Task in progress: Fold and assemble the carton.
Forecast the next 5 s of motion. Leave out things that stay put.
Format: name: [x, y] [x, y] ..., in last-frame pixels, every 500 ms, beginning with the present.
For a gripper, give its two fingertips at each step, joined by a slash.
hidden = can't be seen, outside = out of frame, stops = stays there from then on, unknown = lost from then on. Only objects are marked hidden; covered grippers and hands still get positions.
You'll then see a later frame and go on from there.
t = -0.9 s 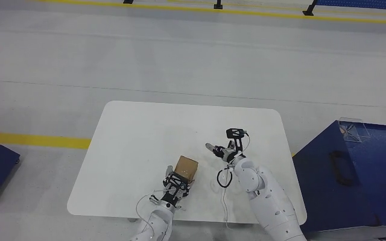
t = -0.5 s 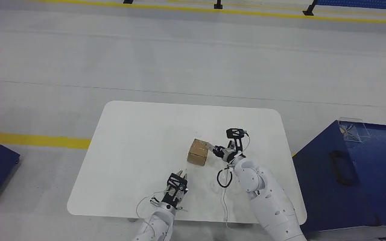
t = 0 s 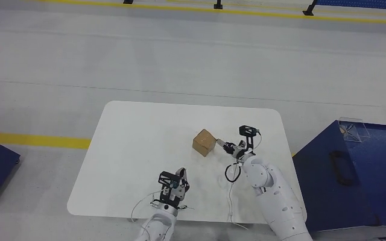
small brown cardboard carton: [204, 142] [204, 142] [197, 147] [185, 157] [173, 169] [171, 175] [166, 181] [165, 183] [165, 183] [166, 181] [181, 179]
robot's left gripper: [185, 168]/[185, 168] [186, 169]/[213, 177] [183, 170]/[214, 178] [172, 166]/[203, 170] [143, 168]/[174, 162] [137, 170]/[167, 160] [138, 170]/[168, 160] [149, 190]/[188, 189] [150, 189]/[185, 184] [159, 185]/[177, 182] [175, 178]/[190, 176]
robot's right gripper: [216, 139]/[239, 144] [220, 122]/[247, 122] [204, 133]/[229, 127] [186, 147]/[209, 136] [176, 162]/[197, 147] [175, 171]/[196, 154] [177, 180]/[198, 159] [183, 156]/[209, 147] [183, 156]/[209, 147] [183, 156]/[209, 147] [202, 137]/[227, 138]

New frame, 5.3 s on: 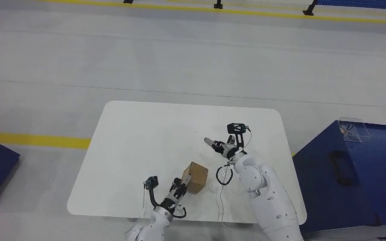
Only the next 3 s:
robot's left gripper: [182, 180]/[190, 174] [166, 171]/[195, 174] [192, 170]/[196, 171] [193, 171]/[193, 171] [191, 171]/[192, 171] [183, 168]/[185, 168] [166, 170]/[203, 175]

